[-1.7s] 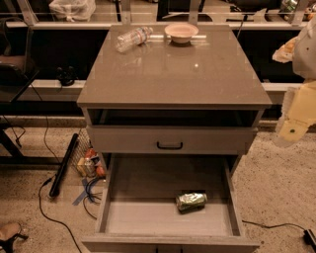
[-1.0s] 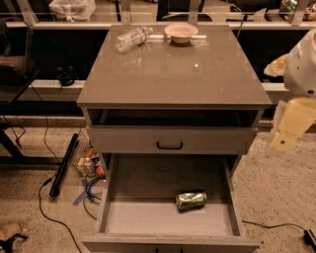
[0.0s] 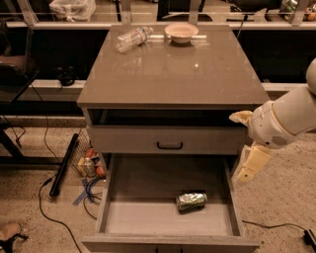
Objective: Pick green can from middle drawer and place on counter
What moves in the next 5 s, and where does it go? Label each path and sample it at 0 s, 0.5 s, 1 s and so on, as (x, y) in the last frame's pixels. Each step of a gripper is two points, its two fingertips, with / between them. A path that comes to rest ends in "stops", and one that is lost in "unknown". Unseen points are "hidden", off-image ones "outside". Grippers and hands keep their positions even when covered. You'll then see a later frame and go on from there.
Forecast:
robot gripper: (240, 181)/(230, 117) (236, 193)/(228, 133) (232, 206)/(226, 149) (226, 215)/(222, 161) (216, 218)/(213, 166) (206, 219)/(204, 170) (197, 219)/(196, 172) (196, 220)/(194, 178) (193, 216)/(192, 186) (190, 212)/(191, 191) (197, 209)/(197, 189)

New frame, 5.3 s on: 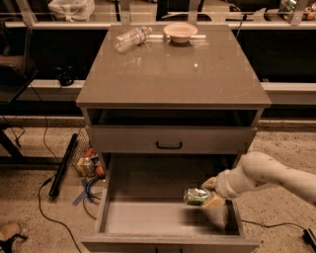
green can: (198, 197) (221, 173) (232, 163) (237, 162) (262, 146) (275, 115) (285, 97) (279, 89) (266, 72) (247, 70) (228, 68)
robot gripper: (203, 207)/(202, 187) (228, 184)/(225, 162) (239, 175)/(235, 152) (243, 174)/(239, 150) (268, 160)/(264, 134) (280, 129)/(282, 103) (289, 111)/(292, 85) (284, 102)/(286, 78) (270, 84)/(273, 61) (249, 80)/(253, 61) (228, 76)/(233, 61)

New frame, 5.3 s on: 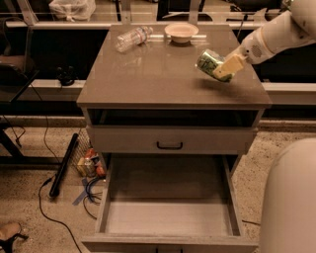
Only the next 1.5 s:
green can: (216, 66) (208, 67) (203, 68) (201, 69)
robot gripper: (214, 74)/(220, 61) (204, 73)/(211, 61) (203, 73)/(211, 61) (206, 75)/(213, 62)

